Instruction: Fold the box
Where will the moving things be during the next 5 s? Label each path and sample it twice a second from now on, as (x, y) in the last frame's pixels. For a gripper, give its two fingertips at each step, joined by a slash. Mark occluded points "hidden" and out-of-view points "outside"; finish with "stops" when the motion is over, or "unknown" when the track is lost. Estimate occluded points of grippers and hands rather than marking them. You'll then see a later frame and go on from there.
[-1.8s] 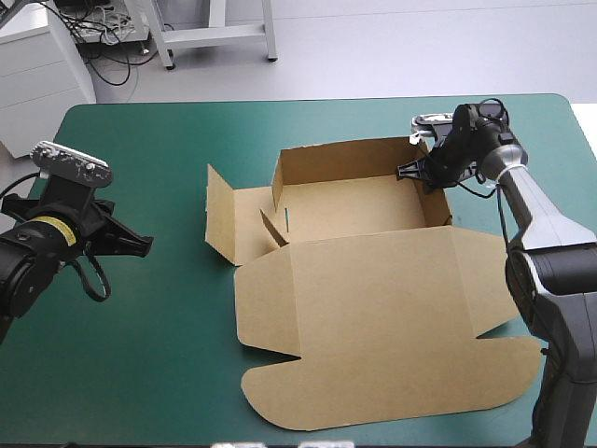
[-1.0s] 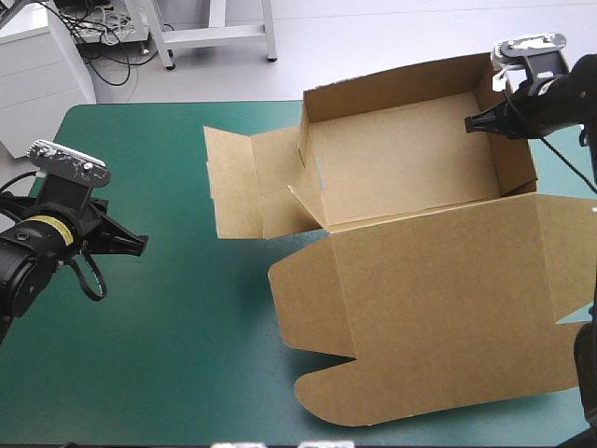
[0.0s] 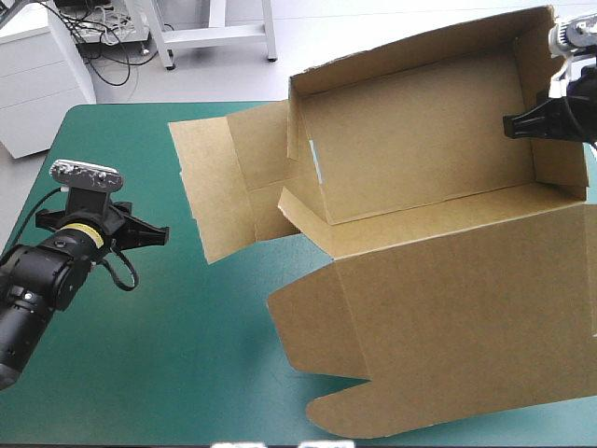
brown cardboard box: (429, 224) (426, 224) (414, 225) (413, 228) (419, 235) (413, 227) (401, 218) (384, 208) (374, 202) (372, 201) (368, 207)
left gripper: (123, 230)/(131, 231) (172, 229)/(177, 232) (210, 206)/(212, 211) (231, 194)/(233, 199) (268, 173)/(269, 179) (279, 164)/(280, 171) (278, 157)/(279, 164) (275, 144)/(276, 152) (270, 130)/(276, 135) (263, 139)/(289, 131) (254, 137)/(278, 129)
right gripper: (555, 130)/(563, 129) (554, 130)/(562, 129) (543, 131)/(552, 130) (536, 133)/(544, 132) (522, 136)/(531, 135) (508, 131)/(516, 130) (493, 126)/(501, 125) (476, 121)/(484, 121) (466, 118)/(475, 117) (463, 118)/(471, 117) (453, 121)/(462, 121)

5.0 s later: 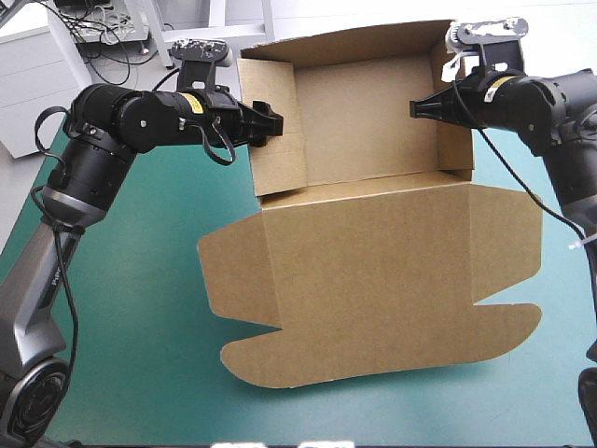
brown cardboard box: (368, 207) (370, 212) (364, 209) (363, 238) (360, 291) (348, 302) (342, 303) stops
left gripper: (254, 136)/(278, 129) (258, 146)/(284, 139) (257, 144)/(264, 143) (254, 166)/(260, 166) (258, 198)/(264, 198) (255, 203)/(262, 203) (249, 199)/(262, 200) (241, 188)/(266, 191) (226, 152)/(257, 155) (171, 131)/(206, 137) (141, 238)/(170, 250)
right gripper: (453, 121)/(462, 120) (449, 126)/(457, 125) (446, 125)/(454, 124) (440, 144)/(449, 143) (422, 178)/(429, 177) (411, 192)/(417, 191) (399, 198)/(415, 197) (385, 201)/(421, 198) (380, 190)/(428, 186) (383, 179)/(435, 174) (385, 180)/(436, 174)

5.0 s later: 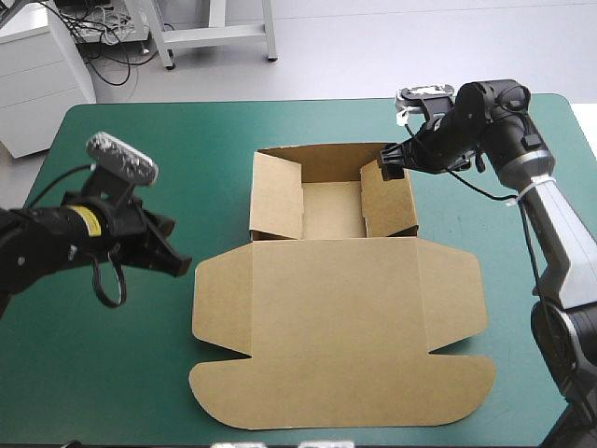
brown cardboard box: (340, 299) (340, 299) (340, 299) (356, 305) (385, 288) (452, 244) (510, 248) (520, 250) stops
left gripper: (140, 243)/(169, 255) (139, 343)/(161, 360) (134, 356)/(157, 376) (133, 353)/(156, 372) (133, 354)/(155, 374) (132, 358)/(154, 378) (133, 354)/(156, 374) (135, 355)/(158, 374) (136, 355)/(159, 373) (136, 355)/(160, 371) (135, 355)/(161, 369)
right gripper: (385, 180)/(436, 174) (384, 188)/(433, 182) (385, 205)/(425, 198) (401, 199)/(409, 197) (425, 185)/(432, 183) (514, 156)/(520, 156) (587, 172)/(588, 174) (595, 177)/(595, 182) (595, 167)/(595, 177) (568, 160)/(583, 167) (506, 173)/(554, 171)

